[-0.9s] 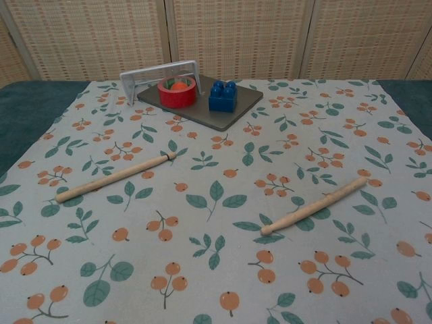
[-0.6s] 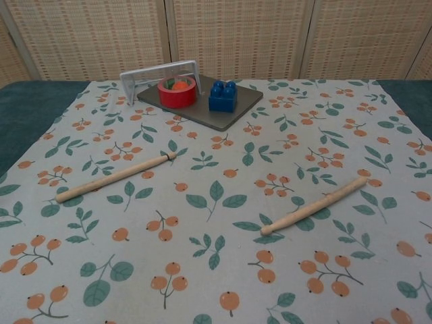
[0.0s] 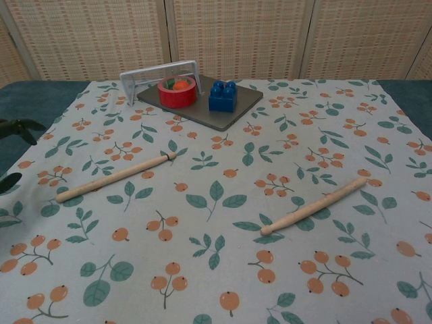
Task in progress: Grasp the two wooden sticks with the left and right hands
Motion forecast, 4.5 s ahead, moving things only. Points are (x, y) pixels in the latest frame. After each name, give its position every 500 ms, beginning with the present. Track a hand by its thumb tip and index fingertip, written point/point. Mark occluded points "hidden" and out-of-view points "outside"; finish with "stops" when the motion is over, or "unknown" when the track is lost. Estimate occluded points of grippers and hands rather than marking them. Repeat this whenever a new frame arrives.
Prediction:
wooden drumstick with black ring: (116, 178) (116, 178) (116, 178) (112, 166) (102, 157) (91, 155) (88, 156) (88, 157) (82, 148) (97, 131)
plain wooden drumstick: (315, 207) (315, 207) (315, 207) (315, 207) (315, 207) (315, 207) (315, 207) (318, 210) (317, 199) (284, 150)
left robot hand: (20, 176)/(36, 144) (72, 200)/(96, 165) (81, 197)/(88, 181) (76, 188)/(84, 173) (64, 181)/(72, 166) (50, 179)/(59, 164) (48, 179)/(57, 164) (47, 180)/(56, 165) (42, 173)/(51, 157) (59, 160)/(67, 145)
right robot hand: outside outside outside outside outside (376, 198)/(343, 171) (359, 204)/(339, 188) (354, 205)/(346, 195) (352, 198)/(345, 189) (319, 169)/(317, 159)

